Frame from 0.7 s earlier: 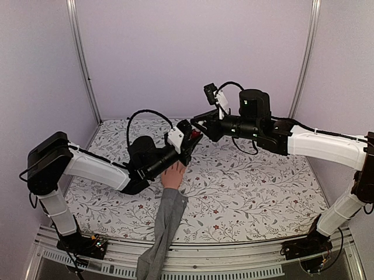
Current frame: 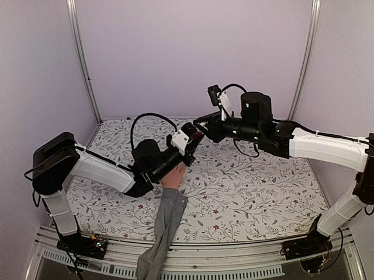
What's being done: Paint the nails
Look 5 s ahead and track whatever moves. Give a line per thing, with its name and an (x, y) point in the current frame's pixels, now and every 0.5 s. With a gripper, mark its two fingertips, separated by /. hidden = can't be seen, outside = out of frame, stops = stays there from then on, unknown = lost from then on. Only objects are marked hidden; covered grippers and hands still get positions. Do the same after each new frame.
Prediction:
red nail polish bottle with white cap: (199, 132) (197, 136) (198, 141) (199, 142) (198, 137) (198, 131) (197, 130) (199, 130) (207, 127) (211, 129) (208, 146)
robot's left gripper: (197, 130)/(202, 134) (197, 135)/(198, 140) (203, 148)/(202, 154) (204, 148)/(203, 153) (203, 140)/(204, 144) (203, 131)/(205, 136) (198, 131)/(201, 136) (198, 132)/(201, 137) (195, 129)/(202, 140) (176, 118)/(193, 135) (164, 118)/(182, 131)
robot's right gripper: (195, 122)/(199, 120) (196, 129)/(204, 117) (192, 137)/(193, 127) (190, 137)/(190, 133) (190, 129)/(191, 126) (193, 122)/(194, 119) (193, 127)/(198, 117) (196, 127)/(198, 124) (200, 123)/(202, 121) (217, 120)/(218, 119) (208, 143)/(209, 142)

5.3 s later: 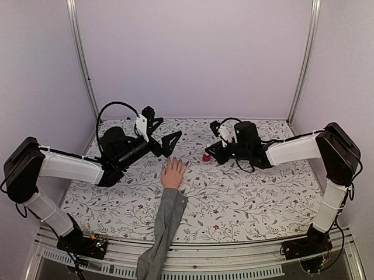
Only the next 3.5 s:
red nail polish bottle with white cap: (207, 155) (207, 181) (207, 204) stops
robot's left gripper: (162, 120)/(180, 133) (162, 120)/(180, 133) (162, 120)/(180, 133) (162, 120)/(180, 133) (164, 120)/(181, 133) (157, 110)/(176, 115) (131, 126)/(151, 124) (128, 141)/(148, 139)
robot's right gripper: (207, 149)/(209, 148) (208, 176)/(209, 174) (205, 199)/(206, 197) (207, 205)/(209, 198) (205, 210)/(212, 188) (215, 158)/(227, 141) (242, 118)/(257, 114) (247, 137)/(262, 134)

